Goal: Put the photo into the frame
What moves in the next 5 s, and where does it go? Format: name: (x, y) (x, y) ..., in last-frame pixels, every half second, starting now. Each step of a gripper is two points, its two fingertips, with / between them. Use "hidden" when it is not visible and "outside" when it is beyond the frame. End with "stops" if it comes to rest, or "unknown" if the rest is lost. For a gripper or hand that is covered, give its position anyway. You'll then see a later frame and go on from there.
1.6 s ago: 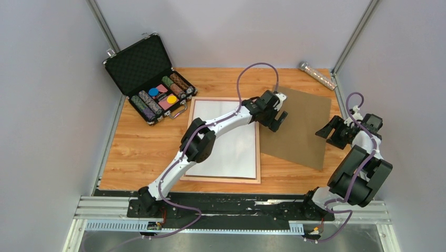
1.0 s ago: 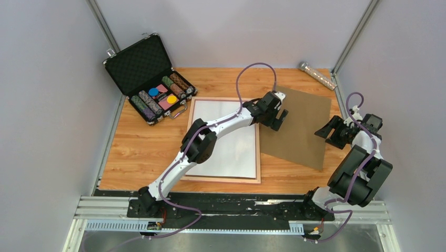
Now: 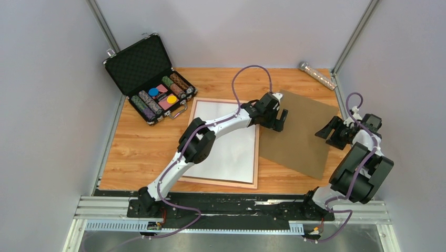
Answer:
robot's left gripper: (267, 125)/(283, 130) (268, 126)/(283, 131) (268, 126)/(284, 132) (271, 129)/(286, 133) (273, 133)/(287, 136) (268, 134)/(283, 137) stops
robot's right gripper: (317, 134)/(326, 141) (323, 137)/(333, 143) (324, 140)/(335, 147) (326, 135)/(336, 141) (328, 128)/(337, 134) (326, 129)/(336, 135) (327, 132)/(338, 137) (325, 132)/(334, 137) (328, 123)/(337, 127) (327, 115)/(337, 118) (322, 110)/(332, 111)

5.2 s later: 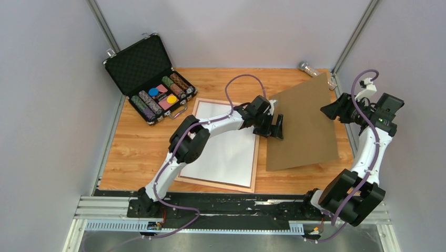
brown backing board: (302, 124) (299, 122) (295, 121) (292, 119) (290, 118) (290, 118) (289, 117) (288, 117) (284, 116) (280, 116) (275, 116)
robot's left gripper: (269, 137)/(283, 140) (267, 139)/(281, 141) (265, 139)/(279, 141) (265, 138)/(278, 140) (263, 135)/(276, 138) (258, 119)/(272, 121) (252, 100)/(265, 100) (262, 93)/(273, 87) (277, 94)/(286, 85) (273, 102)/(283, 92) (270, 100)/(281, 91)
robot's right gripper: (320, 109)/(330, 110) (316, 106)/(324, 107) (311, 106)/(319, 106) (298, 114)/(302, 115) (297, 112)/(302, 112) (296, 110)/(300, 112) (296, 109)/(300, 110) (293, 108)/(298, 109) (289, 107)/(294, 108) (282, 107)/(286, 106) (279, 109)/(282, 108)

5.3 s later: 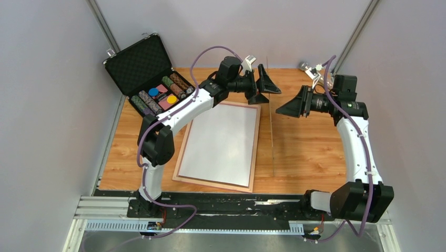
brown backing board: (270, 116) (263, 118) (265, 125) (266, 129) (267, 126) (264, 121) (257, 116) (246, 112) (233, 108) (220, 103) (210, 107)
robot's left gripper: (270, 101)/(281, 92) (261, 107)/(275, 100) (254, 116)/(261, 113) (247, 122)/(254, 120) (253, 116)/(253, 116) (247, 112)/(247, 112) (241, 106)/(241, 106) (223, 102)/(223, 102) (211, 101)/(211, 101) (195, 100)/(195, 100) (186, 104)/(186, 104)
robot's right gripper: (276, 110)/(280, 109) (283, 111)/(291, 112) (286, 124)/(292, 128) (287, 129)/(294, 133) (292, 128)/(298, 132) (298, 121)/(306, 124) (299, 118)/(309, 121) (300, 117)/(316, 119) (289, 118)/(305, 117) (274, 119)/(289, 115) (265, 122)/(279, 120)

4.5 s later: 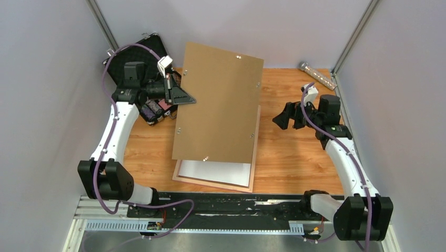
brown backing board: (220, 103) (210, 107) (203, 113) (203, 113) (202, 113) (202, 113) (206, 111) (211, 109) (221, 117) (233, 123) (238, 125)
wooden picture frame with white insert: (220, 141) (220, 141) (220, 141) (220, 141) (220, 141) (222, 141) (229, 140) (239, 139) stops
robot's left gripper: (195, 100)/(195, 100) (185, 104)/(185, 104) (181, 110)/(181, 110) (181, 110)/(181, 110) (181, 111)/(181, 111) (181, 111)/(181, 111) (183, 114)/(183, 114) (187, 104)/(187, 104) (203, 110)/(203, 110) (214, 115)/(214, 115) (218, 117)/(218, 117)
robot's right gripper: (273, 119)/(288, 116) (265, 122)/(279, 120) (256, 128)/(268, 127) (253, 131)/(264, 130) (253, 131)/(261, 130) (255, 129)/(259, 129) (270, 125)/(274, 125) (274, 121)/(284, 123) (288, 114)/(298, 117) (290, 118)/(300, 121) (293, 118)/(303, 121)

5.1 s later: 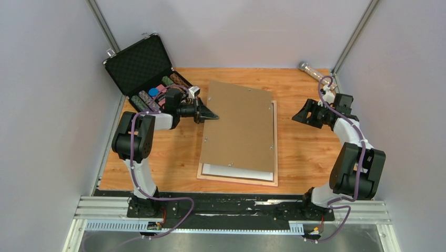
brown backing board: (238, 125) (240, 132) stops
robot's left gripper: (219, 117)/(219, 117) (221, 123)/(221, 123) stops

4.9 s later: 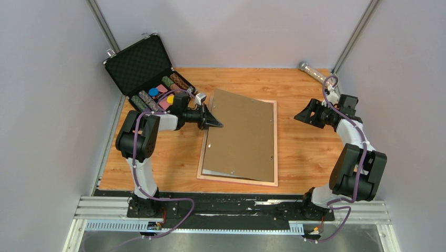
robot's left gripper: (223, 126)/(223, 126) (222, 126)/(222, 126) (222, 128)/(222, 126) (223, 127)/(224, 125) (220, 131)/(226, 124) (217, 132)/(226, 125) (214, 133)/(225, 128) (212, 133)/(225, 131) (211, 132)/(225, 132) (209, 130)/(223, 131) (204, 122)/(219, 126)

